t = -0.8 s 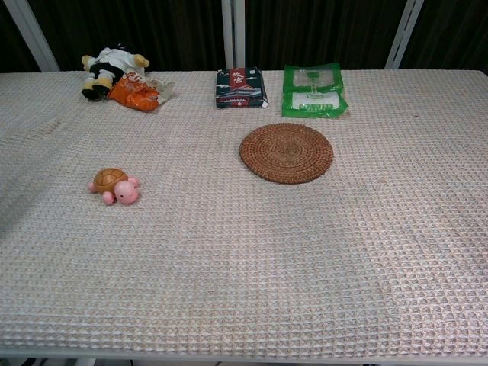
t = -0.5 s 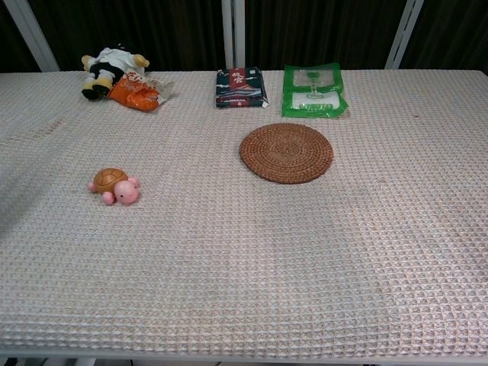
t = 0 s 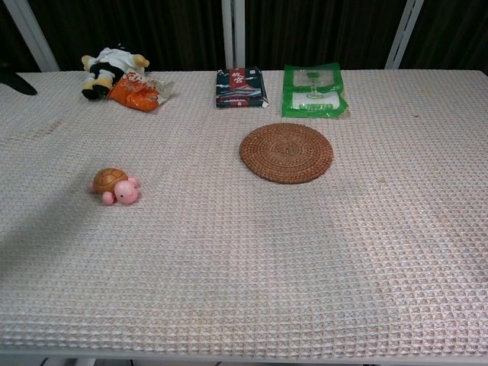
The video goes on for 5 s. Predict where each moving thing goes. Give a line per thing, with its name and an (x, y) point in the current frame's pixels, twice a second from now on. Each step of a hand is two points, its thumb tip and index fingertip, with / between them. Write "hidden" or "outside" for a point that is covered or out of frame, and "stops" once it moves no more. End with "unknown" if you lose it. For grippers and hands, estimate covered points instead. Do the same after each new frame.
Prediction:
pink toy turtle with brown shell: (114, 186) (114, 186) (115, 181) (106, 188) (108, 188) (122, 182) (124, 182) (126, 183) (128, 185) stops
robot hand: (0, 156)/(36, 94) (113, 193)/(149, 147) (120, 193)/(143, 169) (122, 193)/(117, 179) (125, 191)/(119, 178) (107, 185)/(132, 142) (113, 189)/(126, 158) (118, 193)/(121, 172) (115, 195)/(131, 163) (112, 192)/(131, 159) (119, 189)/(124, 171)

